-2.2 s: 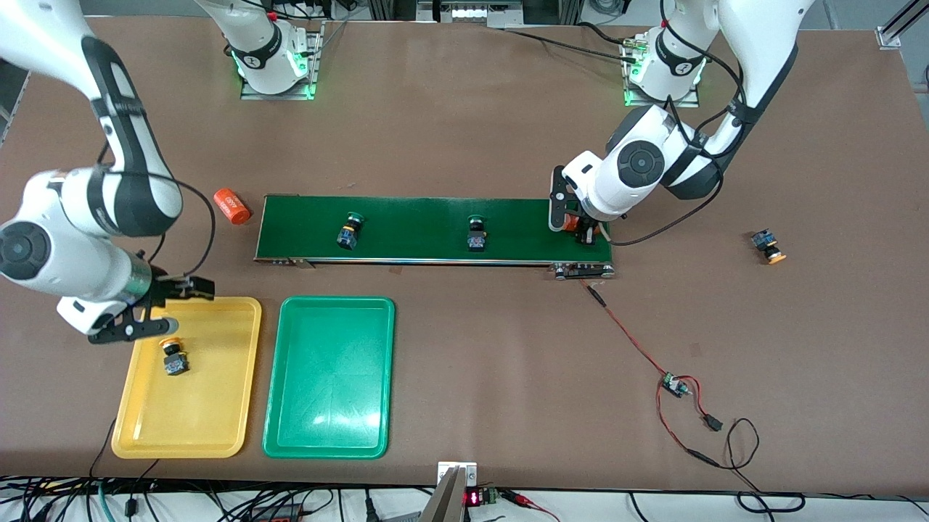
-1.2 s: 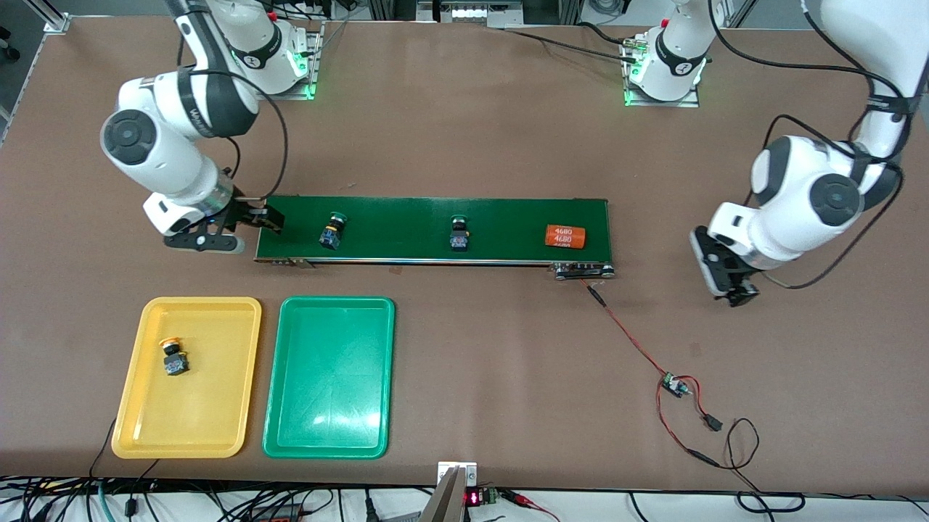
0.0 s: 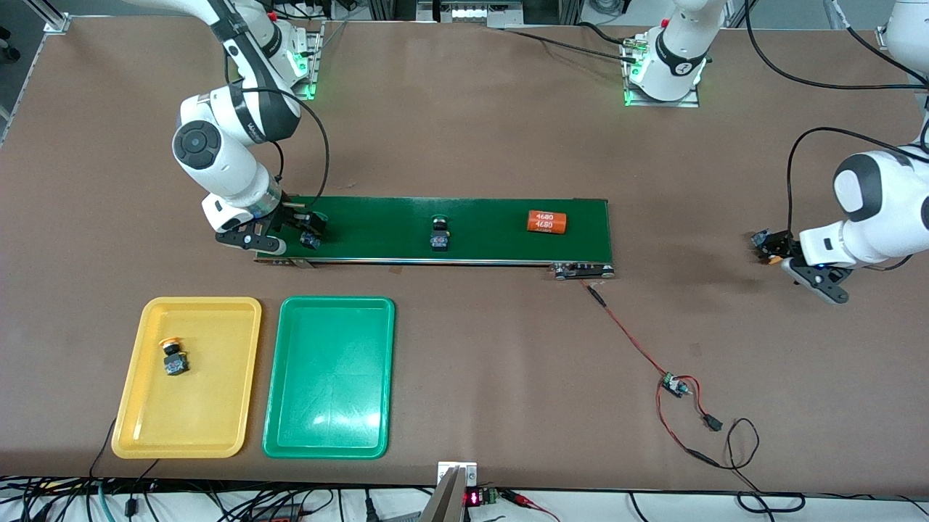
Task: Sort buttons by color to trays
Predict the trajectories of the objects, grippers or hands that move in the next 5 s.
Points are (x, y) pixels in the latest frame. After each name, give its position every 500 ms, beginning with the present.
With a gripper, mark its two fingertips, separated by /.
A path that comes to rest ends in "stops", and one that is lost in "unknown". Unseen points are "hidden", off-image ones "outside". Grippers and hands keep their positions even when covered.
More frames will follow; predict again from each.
green push button with blue base: (312, 231) (304, 231) (301, 231) (292, 238) (287, 281) (292, 328) (310, 348) (319, 354) stops
green push button with black body: (440, 233) (430, 233) (421, 233) (413, 233) (403, 233) (394, 232) (386, 232) (377, 232) (368, 232) (359, 232) (350, 232)
yellow push button: (768, 246) (768, 246) (768, 246) (768, 246) (766, 245) (762, 244) (726, 243) (668, 240) (622, 234) (599, 228) hidden
orange cylinder: (546, 222) (537, 222) (527, 227) (519, 228) (510, 228) (501, 227) (492, 226) (483, 226) (474, 226) (465, 226) (456, 226)
robot's left gripper: (764, 256)/(797, 280) (772, 262)/(809, 267) (763, 250)/(797, 248) (754, 241)/(786, 239) (748, 235)/(768, 234) (747, 232)/(759, 232) (720, 226)/(734, 229) (652, 224)/(666, 228) (609, 215)/(623, 220) (595, 213)/(609, 217) (583, 217)/(597, 222)
robot's right gripper: (279, 230)/(316, 236) (289, 235)/(318, 240) (295, 238)/(312, 241) (289, 246)/(302, 248) (264, 288)/(279, 288) (287, 345)/(301, 344) (299, 359)/(317, 357) (291, 360)/(325, 356) (275, 331)/(313, 328) (261, 288)/(302, 288) (272, 251)/(311, 254)

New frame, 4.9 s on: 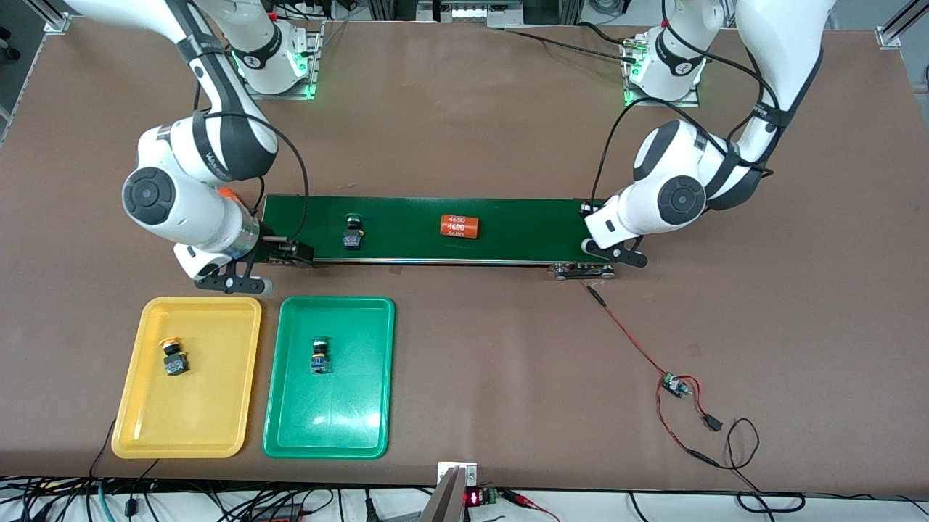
green push button with black body: (353, 232) (344, 232) (334, 232) (325, 232) (316, 232) (307, 232) (303, 232) (297, 232) (285, 239) (271, 281) (324, 333)
yellow push button: hidden hidden (576, 232) (570, 231) (560, 231) (552, 231) (543, 231) (534, 231) (526, 231) (518, 231) (509, 231)
orange cylinder: (459, 226) (450, 226) (440, 226) (431, 226) (422, 226) (413, 225) (405, 225) (396, 225) (389, 225) (379, 225) (371, 225)
robot's left gripper: (587, 217)/(601, 221) (579, 215)/(592, 220) (573, 213)/(588, 218) (579, 221)/(618, 233) (648, 249)/(694, 257) (778, 276)/(831, 272) (838, 258)/(893, 253) (817, 250)/(872, 247) (817, 238)/(871, 234) (817, 230)/(871, 227) (817, 226)/(874, 224)
robot's right gripper: (269, 256)/(308, 259) (274, 243)/(312, 246) (279, 230)/(317, 232) (269, 224)/(309, 229) (259, 235)/(299, 241) (273, 240)/(311, 245) (280, 239)/(318, 240) (285, 241)/(302, 240) (273, 247)/(290, 246) (262, 293)/(281, 292) (320, 350)/(337, 348)

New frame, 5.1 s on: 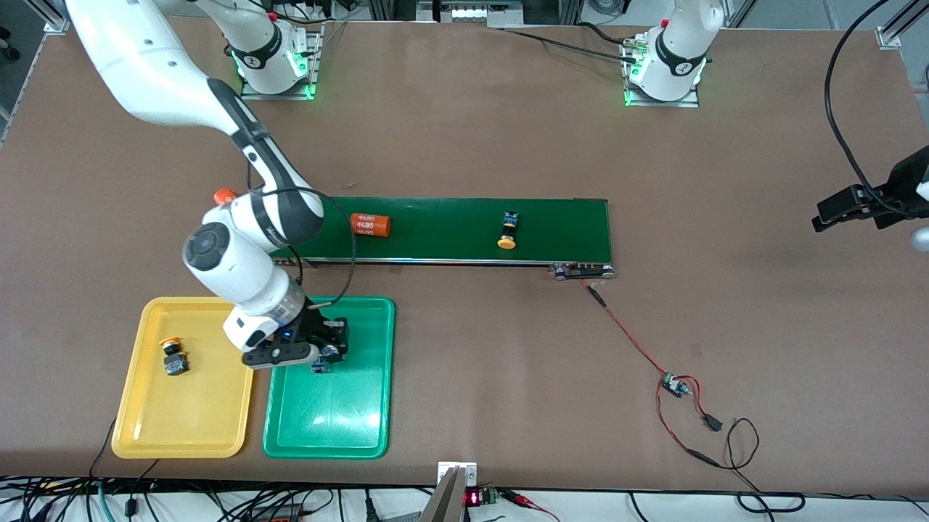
green push button with black body: (332, 341) (351, 358) (361, 364) stops
yellow push button: (508, 231) (500, 231) (492, 231) (483, 231) (475, 230) (466, 229) (458, 229) (450, 229) (441, 229) (432, 229) (421, 229)
orange cylinder: (370, 225) (362, 225) (354, 225) (345, 224) (337, 223) (328, 223) (320, 223) (312, 223) (303, 223) (294, 223) (283, 223)
robot's left gripper: (815, 226)/(873, 224) (814, 213)/(874, 213) (822, 204)/(881, 202) (820, 205)/(878, 202) stops
robot's right gripper: (326, 353)/(344, 351) (340, 368)/(356, 365) (331, 370)/(363, 365) (316, 356)/(353, 351) (266, 313)/(310, 310) (227, 274)/(276, 274) (200, 251)/(250, 253) (213, 237)/(263, 238) (263, 211)/(310, 215) (320, 218)/(365, 223) (350, 219)/(393, 224)

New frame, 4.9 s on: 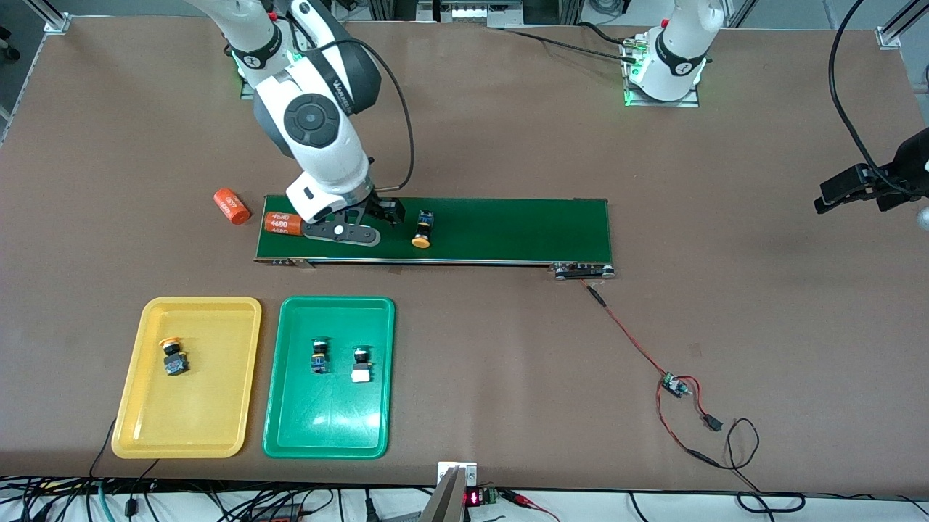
yellow push button: (422, 229) (413, 229) (406, 229) hidden hidden hidden hidden (247, 270) (223, 301) (199, 332) (185, 354)
orange cylinder: (285, 223) (276, 223) (262, 224) (243, 228) (225, 231) (217, 240) (211, 248) stops
robot's left gripper: (818, 208)/(876, 206) (819, 211)/(877, 209) (820, 212)/(877, 209) (820, 212)/(878, 209) (823, 212)/(881, 209) (823, 212)/(881, 209) (828, 212)/(885, 209) (836, 214)/(893, 209) (836, 216)/(893, 211) (833, 229)/(891, 226) (833, 229)/(892, 226)
robot's right gripper: (347, 219)/(390, 225) (364, 227)/(406, 233) (367, 229)/(407, 235) (369, 227)/(408, 232) (373, 224)/(401, 227) (378, 226)/(392, 228) (335, 232)/(350, 234) (232, 267)/(249, 266) (196, 320)/(210, 313) (192, 354)/(205, 346) (179, 355)/(192, 348)

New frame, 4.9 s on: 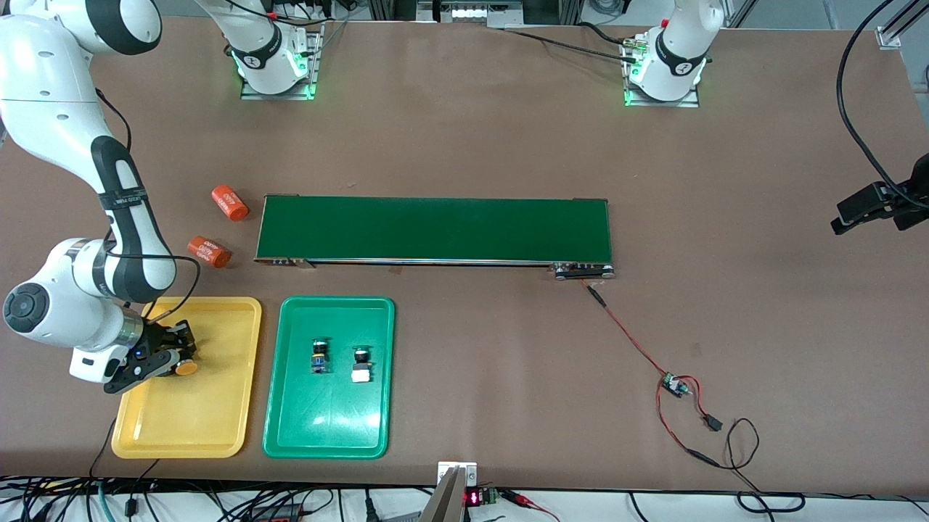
yellow push button: (181, 354) (194, 355) (202, 355) stops
robot's right gripper: (178, 355)/(191, 348) (182, 356)/(198, 347) (193, 359)/(217, 346) (182, 353)/(218, 334) (157, 322)/(197, 308) (124, 260)/(174, 253) (91, 193)/(148, 189) (79, 156)/(137, 157) (73, 153)/(131, 156) (75, 145)/(133, 149) (78, 154)/(133, 158)

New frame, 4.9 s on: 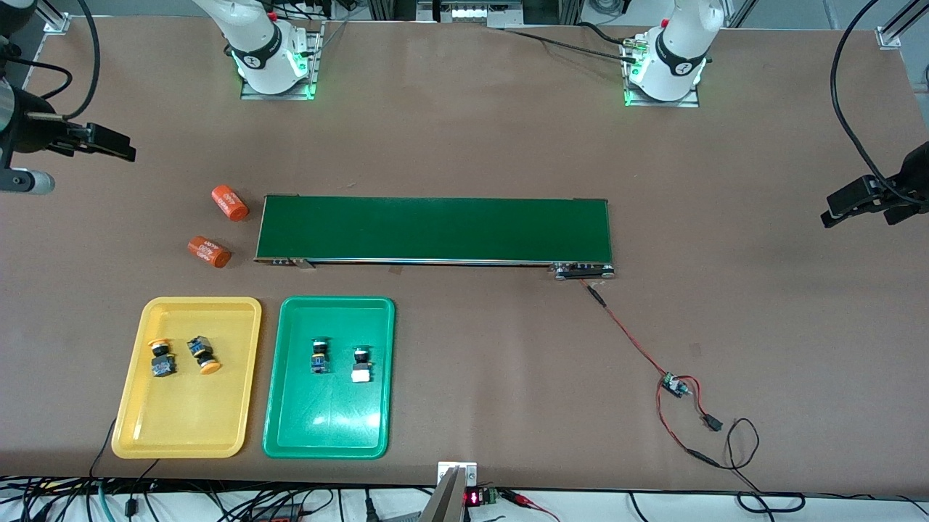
robot's right gripper: (75, 151)/(132, 156) (90, 167)/(144, 171) (92, 167)/(147, 171) (92, 161)/(147, 165) (94, 158)/(149, 161) (69, 155)/(124, 162) (78, 156)/(133, 162) (97, 161)/(152, 163) (126, 167)/(182, 165) (136, 168)/(192, 166) (137, 169)/(192, 172)

